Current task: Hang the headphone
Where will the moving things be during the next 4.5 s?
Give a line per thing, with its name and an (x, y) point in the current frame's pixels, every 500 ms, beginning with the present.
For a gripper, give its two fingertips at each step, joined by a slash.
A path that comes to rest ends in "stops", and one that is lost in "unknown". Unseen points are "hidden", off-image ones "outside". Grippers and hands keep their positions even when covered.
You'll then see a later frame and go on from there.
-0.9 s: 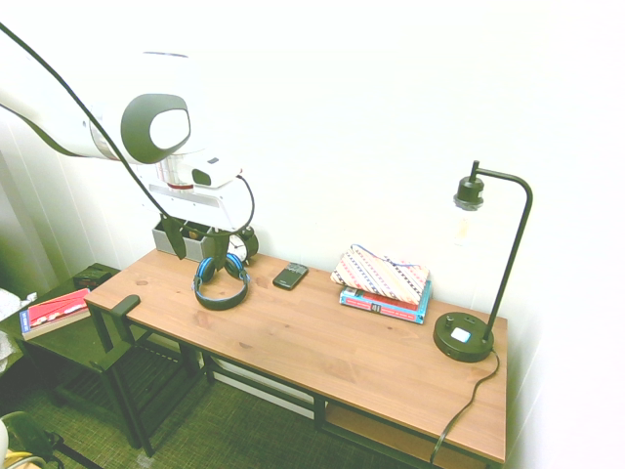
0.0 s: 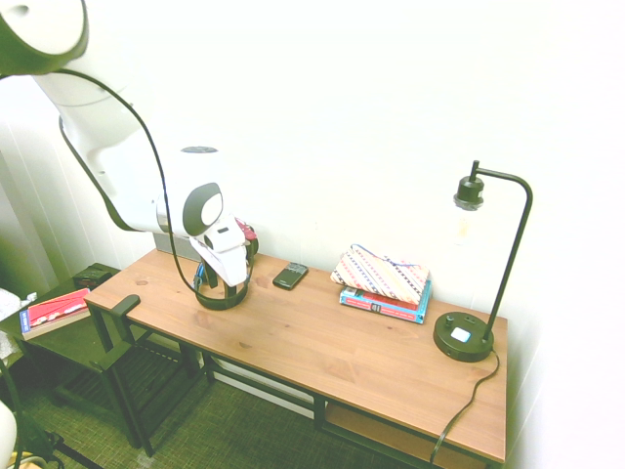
blue and black headphones: (221, 281) (221, 281) (220, 283) (214, 285) (190, 276) (118, 288) (73, 336) (81, 358) (83, 363) (98, 371)
gripper: (232, 305)/(216, 287) (239, 315)/(225, 297) (238, 311)/(227, 297) (229, 310)/(224, 303) (221, 298)/(221, 298) (142, 277)/(141, 277) (104, 336)/(103, 336) (122, 353)/(121, 353) (121, 356)/(120, 356) (130, 352)/(121, 352)

